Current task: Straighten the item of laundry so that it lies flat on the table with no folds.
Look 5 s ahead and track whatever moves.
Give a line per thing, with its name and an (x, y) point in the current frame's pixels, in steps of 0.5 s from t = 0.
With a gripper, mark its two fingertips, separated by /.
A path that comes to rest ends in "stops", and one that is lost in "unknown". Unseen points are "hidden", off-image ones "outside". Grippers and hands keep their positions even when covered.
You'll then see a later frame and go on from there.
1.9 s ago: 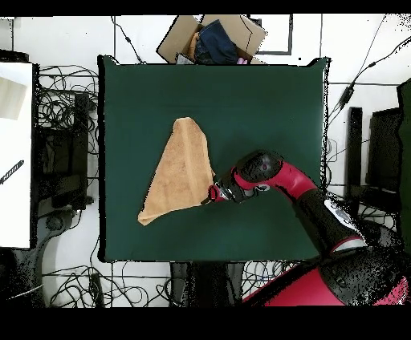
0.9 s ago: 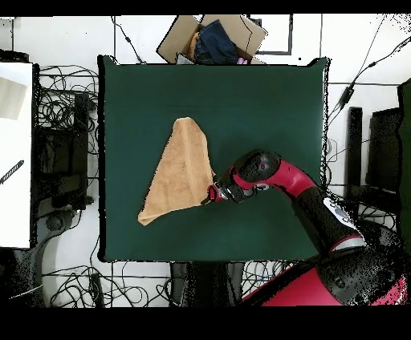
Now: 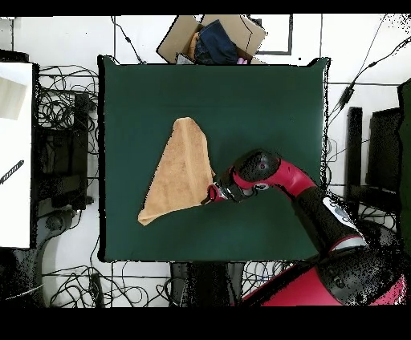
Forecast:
orange towel: (181, 174) (181, 174) (181, 174) (181, 174) (181, 174) (181, 174) (181, 174) (180, 173) (179, 171) (176, 167) (170, 160)
gripper: (204, 203)/(212, 201) (203, 202)/(211, 199) (203, 201)/(211, 199) (203, 201)/(211, 198) (202, 200)/(210, 197) (201, 198)/(209, 195) (201, 198)/(209, 195) (206, 192)/(206, 192) (206, 190)/(206, 190) (204, 187)/(204, 187) (198, 177)/(198, 177)

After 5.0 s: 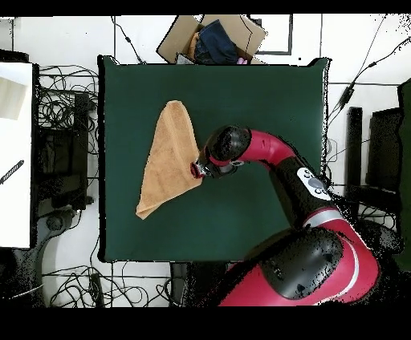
orange towel: (169, 160) (167, 157) (168, 157) (168, 155) (166, 154) (164, 155) (163, 155) stops
gripper: (197, 175)/(198, 175) (196, 172)/(197, 171) (198, 171)/(198, 171) (199, 167)/(199, 167) (193, 165)/(194, 165) (185, 164)/(185, 164) (187, 165)/(187, 165) (184, 164)/(184, 164) (179, 167)/(179, 166) (175, 169)/(175, 169) (171, 173)/(171, 172)

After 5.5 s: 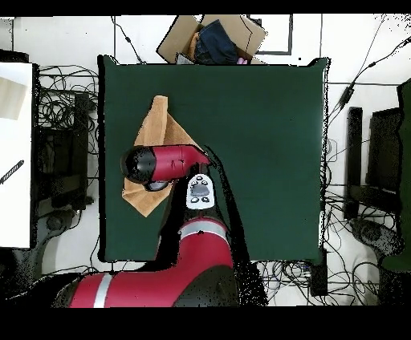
gripper: (164, 174)/(164, 174) (161, 172)/(161, 172) (161, 172)/(161, 172) (161, 173)/(161, 173) (156, 172)/(157, 172) (156, 168)/(156, 168) (159, 162)/(159, 162) (156, 161)/(156, 161) (157, 160)/(157, 159) (158, 157)/(158, 156) (157, 161)/(157, 161)

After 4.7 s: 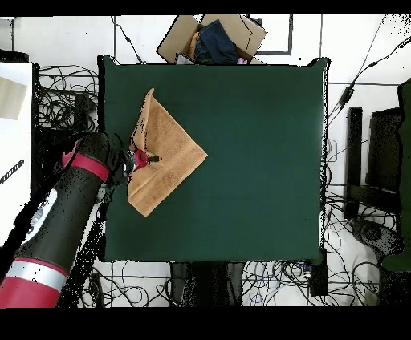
orange towel: (162, 155) (161, 155) (160, 155) (159, 155) (158, 155) (157, 155) (156, 156) (155, 156) (154, 157) (153, 158) (152, 159)
gripper: (158, 158)/(158, 158) (154, 161)/(154, 161) (149, 160)/(149, 160) (148, 159)/(148, 159) (147, 161)/(147, 161) (142, 161)/(142, 161) (136, 163)/(136, 162) (132, 162)/(132, 162) (129, 163)/(129, 163) (122, 166)/(122, 166) (117, 168)/(117, 167)

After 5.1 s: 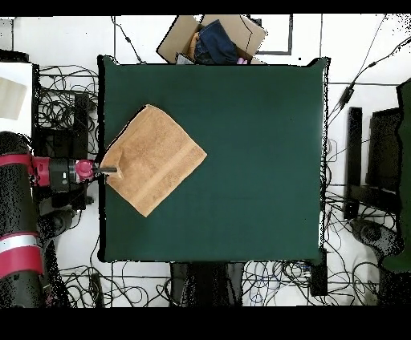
orange towel: (152, 160) (150, 154) (151, 154) (151, 153) (151, 153) (151, 153) (151, 153) (151, 153) (148, 152) stops
gripper: (117, 167)/(117, 167) (118, 168)/(119, 166) (118, 169)/(120, 167) (111, 176)/(112, 175) (96, 178)/(98, 176) (92, 167)/(97, 166) (116, 128)/(127, 130) (139, 125)/(151, 128) (127, 139)/(139, 142) (114, 145)/(126, 148) (113, 139)/(125, 143)

